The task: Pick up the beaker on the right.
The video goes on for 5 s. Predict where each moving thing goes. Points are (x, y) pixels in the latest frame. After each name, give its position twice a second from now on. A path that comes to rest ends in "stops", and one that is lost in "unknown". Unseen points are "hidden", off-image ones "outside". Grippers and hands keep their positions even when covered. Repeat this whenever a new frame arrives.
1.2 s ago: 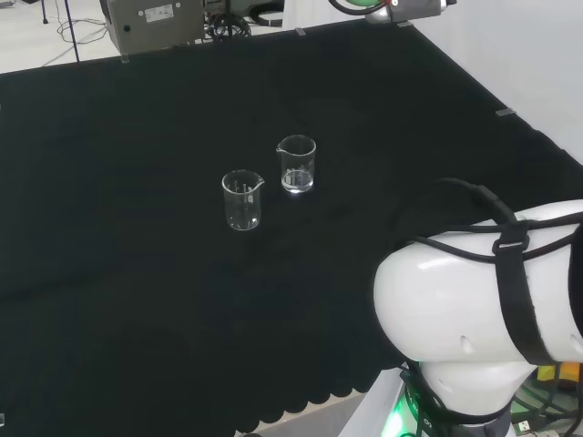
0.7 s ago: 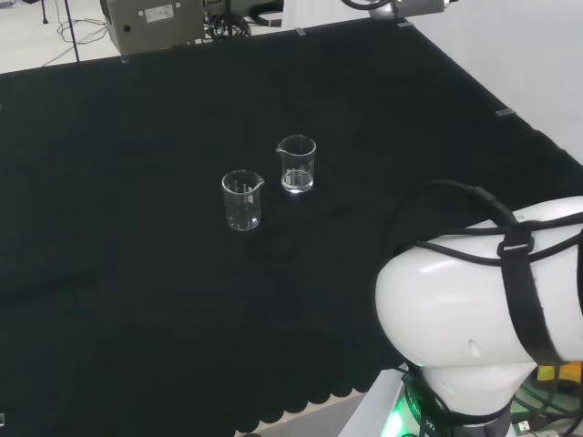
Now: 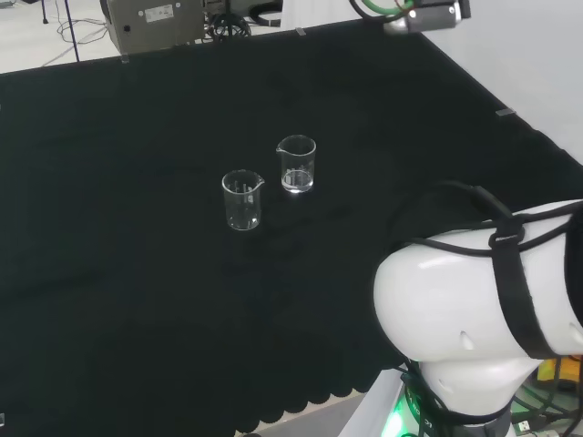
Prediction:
robot's hand: outside outside (335, 30) (323, 60) (341, 39) (323, 95) (317, 122) (321, 120) (315, 131) (309, 139) (302, 144)

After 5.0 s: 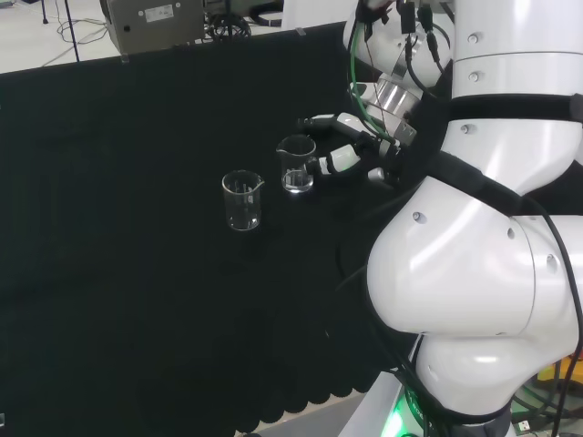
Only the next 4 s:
glass beaker with liquid: (297, 164) (297, 164) (297, 164) (297, 164) (297, 164) (297, 163) (297, 158) (300, 145) (310, 125)
robot's hand: (302, 144) (296, 148) (291, 147) (286, 151) (286, 151) (284, 153) (285, 156) (287, 131) (297, 112)

